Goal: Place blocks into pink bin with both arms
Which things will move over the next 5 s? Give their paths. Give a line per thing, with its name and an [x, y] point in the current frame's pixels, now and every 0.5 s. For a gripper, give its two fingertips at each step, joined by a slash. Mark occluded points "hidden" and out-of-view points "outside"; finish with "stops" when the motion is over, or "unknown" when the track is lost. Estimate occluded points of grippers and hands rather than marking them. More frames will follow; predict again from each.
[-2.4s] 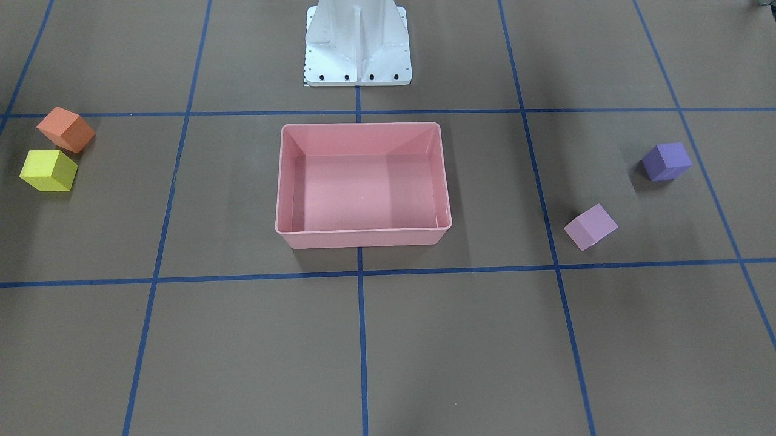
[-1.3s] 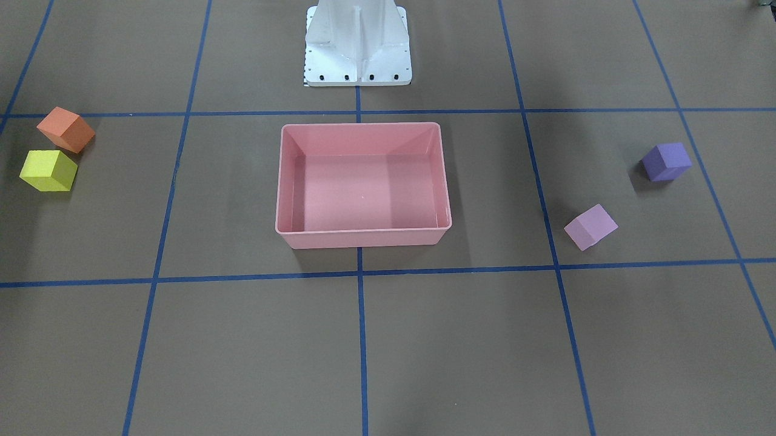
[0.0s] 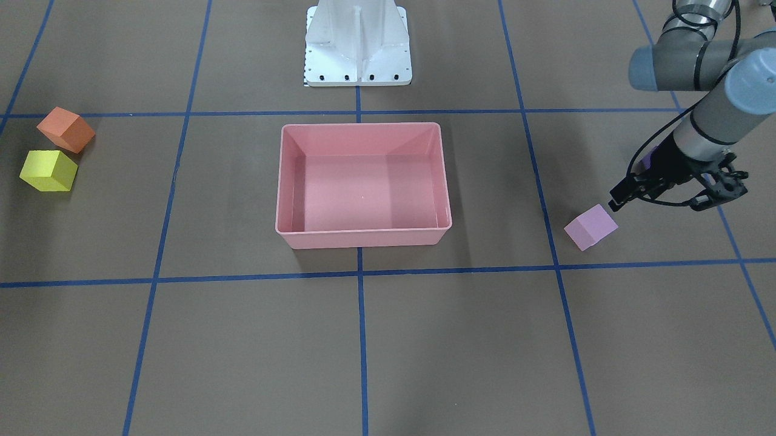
light pink block: [590, 226] [590, 226] [590, 226] [585, 223] [555, 209] [481, 191] [406, 173] [395, 179] [398, 190] [401, 200] [401, 200]
robot's left gripper: [648, 197]/[612, 208] [627, 218]/[592, 230] [616, 226]/[582, 237] [605, 226]/[574, 235] [579, 209]/[555, 212] [533, 184]/[506, 184] [433, 157]/[402, 158] [432, 138]/[387, 137] [573, 157]/[525, 148] [658, 172]/[608, 159] [661, 174]/[612, 161]
robot's right gripper: outside outside outside outside outside outside [23, 213]/outside [35, 187]/outside [35, 170]/outside [51, 170]/[7, 171] [65, 166]/[21, 167]

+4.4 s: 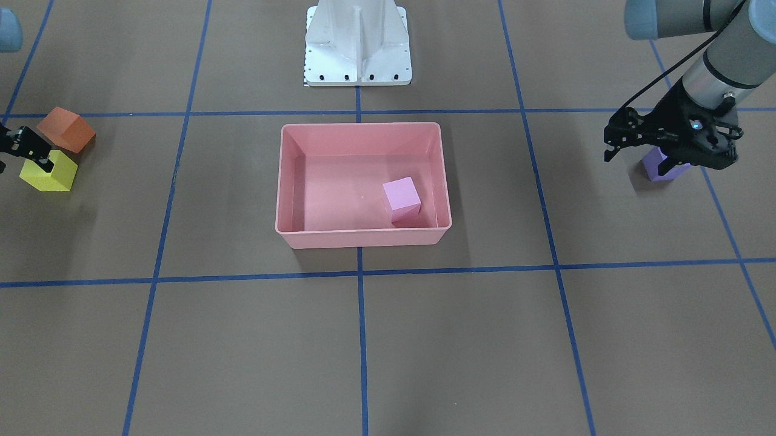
yellow block: [48, 171] [48, 171] [60, 179] [77, 191] [129, 192] [206, 184] [290, 174] [310, 178] [315, 186] [319, 193] [319, 193]
robot's left gripper: [656, 172]/[607, 159] [661, 173]/[612, 161] [661, 173]/[612, 161] [662, 173]/[613, 161] [691, 176]/[643, 161] [746, 185]/[697, 169] [755, 184]/[706, 170] [757, 168]/[710, 157] [755, 144]/[712, 144] [737, 144]/[700, 147] [710, 146]/[673, 147]
robot's right gripper: [50, 170]/[6, 171] [64, 166]/[20, 167] [67, 168]/[30, 169] [89, 183]/[61, 186] [135, 193]/[105, 195] [258, 164]/[228, 163] [318, 151]/[286, 150] [303, 162]/[254, 159] [230, 186]/[174, 189] [140, 204]/[79, 212] [99, 205]/[37, 214]

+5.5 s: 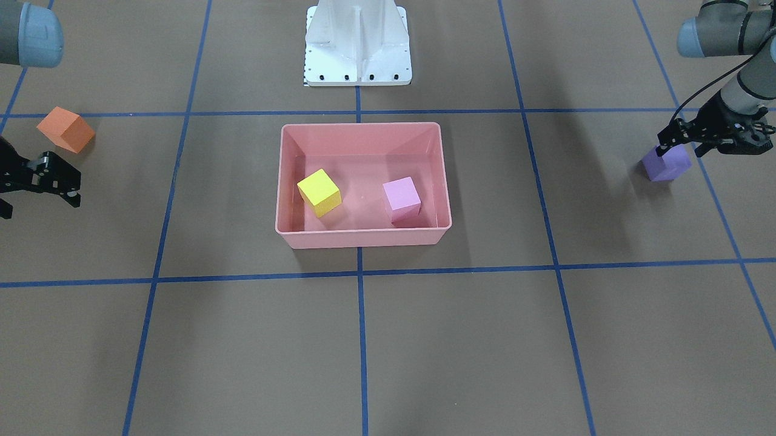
purple block: [666, 161] [651, 159] [637, 157] [595, 154] [490, 152] [386, 149] [336, 157] [329, 163] stops
robot's left gripper: [695, 155]/[658, 154] [690, 162]/[655, 161] [671, 167]/[648, 165] [625, 157]/[601, 155] [503, 145]/[476, 145] [412, 135]/[376, 136] [425, 128]/[378, 128] [453, 136]/[407, 135] [456, 137]/[410, 137] stops
robot's right gripper: [75, 202]/[12, 213] [72, 202]/[9, 212] [56, 196]/outside [18, 184]/outside [14, 166]/outside [28, 146]/outside [63, 136]/[25, 135] [56, 128]/[19, 124] [65, 135]/[32, 126] [74, 134]/[40, 124] [78, 132]/[43, 122]

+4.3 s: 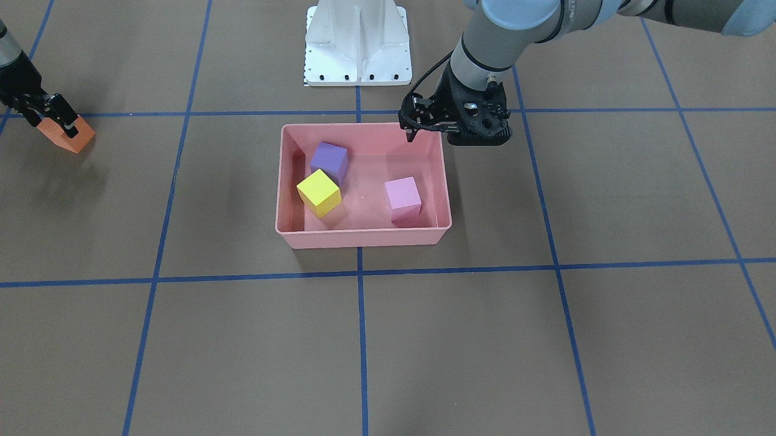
orange block: [65, 130] [65, 130] [82, 139] [107, 153] [132, 168] [210, 179] [290, 191] [370, 202] [374, 209] [379, 216] [380, 217]
robot's left gripper: [456, 139]/[410, 138] [457, 141]/[411, 141] [457, 141]/[411, 141] [495, 152]/[449, 150] [639, 181]/[589, 168] [764, 195]/[711, 176] outside/[769, 183] outside outside outside outside
robot's right gripper: [73, 136]/[40, 126] [76, 132]/[40, 122] [82, 134]/[54, 127] [108, 144]/[85, 140] [145, 170]/[123, 166] [228, 191]/[202, 186] [311, 170]/[281, 167] [363, 157]/[320, 155] [335, 163]/[287, 158] [187, 210]/[131, 211] [20, 244]/outside

